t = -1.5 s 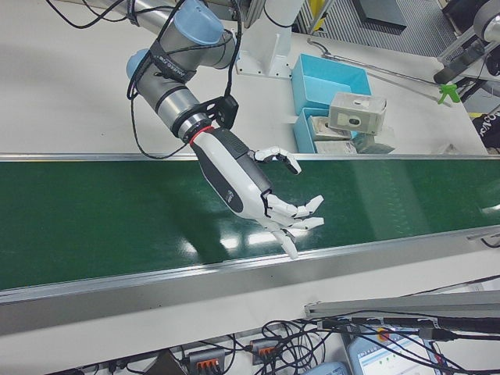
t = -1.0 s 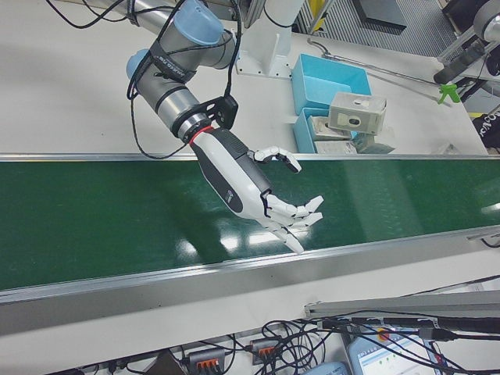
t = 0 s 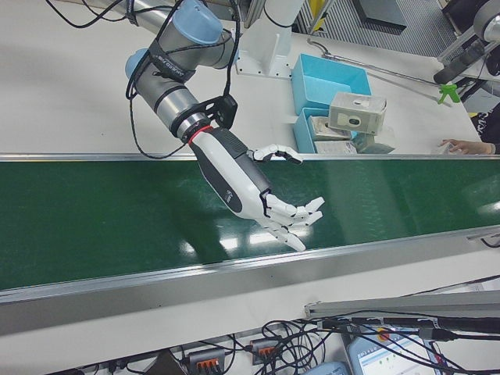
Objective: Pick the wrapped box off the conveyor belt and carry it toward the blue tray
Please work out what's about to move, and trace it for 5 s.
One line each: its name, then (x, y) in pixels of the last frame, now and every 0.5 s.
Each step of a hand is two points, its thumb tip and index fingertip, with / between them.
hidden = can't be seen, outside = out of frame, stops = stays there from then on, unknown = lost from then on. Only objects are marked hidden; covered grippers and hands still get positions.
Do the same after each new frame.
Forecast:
large wrapped box: (448, 157) (468, 163) (488, 168) (498, 172) (498, 173) (498, 174) (498, 174) (495, 174) (489, 174) (484, 174) (479, 174)
green-handled grabber tool: (384, 71) (384, 71) (384, 71) (384, 71) (384, 71) (384, 71) (384, 71) (402, 75) (441, 88) (433, 110) (427, 129)
white robot hand: (302, 162)/(323, 199) (301, 167)/(326, 198) (301, 172)/(330, 197) (302, 171)/(331, 197) (303, 160)/(330, 199) (305, 151)/(330, 200) (307, 145)/(332, 201) (308, 139)/(333, 200) (310, 137)/(334, 197) (310, 136)/(334, 194) (311, 136)/(333, 190)
human hand: (450, 150)/(439, 145) outside outside outside outside outside outside (465, 99)/(456, 105) (494, 120)/(490, 127) (489, 130)/(482, 136) (484, 139)/(476, 145)

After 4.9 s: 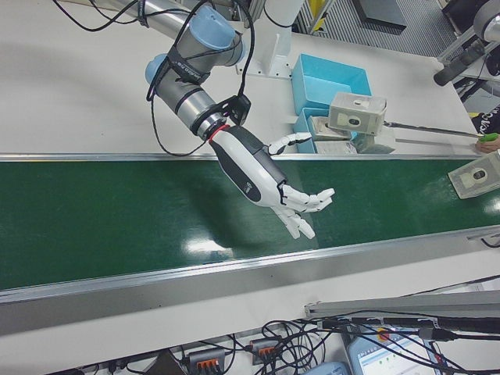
large wrapped box: (480, 174) (475, 174) (471, 174) (466, 174) (461, 174) (455, 174) (448, 174) (441, 174) (433, 175) (425, 175) (417, 175)
blue plastic bin: (334, 138) (350, 139) (367, 139) (385, 141) (406, 143) (406, 143) (408, 139) (411, 134) (417, 130) (424, 129) (424, 129)
white wrapped box: (357, 113) (375, 115) (392, 117) (411, 120) (433, 123) (434, 123) (435, 117) (437, 110) (445, 108) (452, 109) (452, 109)
small wrapped box: (375, 141) (391, 143) (407, 144) (424, 145) (445, 147) (445, 147) (447, 142) (450, 136) (455, 136) (460, 140) (460, 140)
green-handled grabber tool: (426, 129) (433, 132) (441, 134) (453, 136) (474, 135) (475, 132) (477, 128) (480, 124) (481, 130) (472, 133) (448, 119)

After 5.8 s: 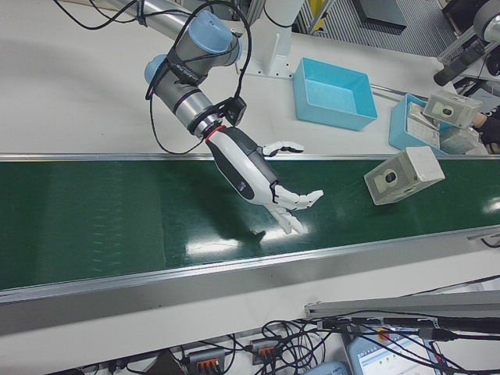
large wrapped box: (404, 176) (395, 176) (386, 176) (377, 176) (369, 176) (359, 176) (356, 169) (362, 151) (369, 133) (374, 116) (375, 100)
wide blue tray: (334, 94) (337, 111) (340, 128) (341, 135) (342, 139) stops
blue plastic bin: (424, 129) (426, 132) (427, 135) (427, 137) (428, 139) (429, 139) (435, 136) (446, 130) (458, 124) (462, 116) (453, 102)
white wrapped box: (452, 109) (453, 112) (453, 114) (453, 116) (453, 119) (454, 119) (455, 121) (457, 127) (459, 133) (462, 139) (464, 144)
small wrapped box: (460, 140) (462, 141) (463, 142) (464, 143) (466, 144) (467, 144) (469, 144) (472, 145) (474, 146) (476, 147) hidden
green-handled grabber tool: (406, 95) (402, 102) (398, 109) (397, 114) (395, 113) (384, 91) (377, 78) stops
white robot hand: (303, 149)/(323, 192) (305, 144)/(323, 197) (307, 139)/(323, 203) (316, 138)/(333, 198) (326, 137)/(346, 192) (332, 140)/(351, 196) (337, 138)/(359, 190) (342, 128)/(370, 168) (347, 117)/(382, 146) (352, 105)/(389, 126) (356, 89)/(388, 111)
human hand: (476, 114)/(470, 119) (477, 116)/(471, 121) (479, 118)/(472, 123) (479, 120)/(473, 125) (480, 121)/(475, 127) (481, 128)/(478, 135) (484, 132)/(482, 139) (488, 132)/(485, 138) (492, 131)/(488, 137) (491, 125)/(486, 131) (483, 108)/(474, 116)

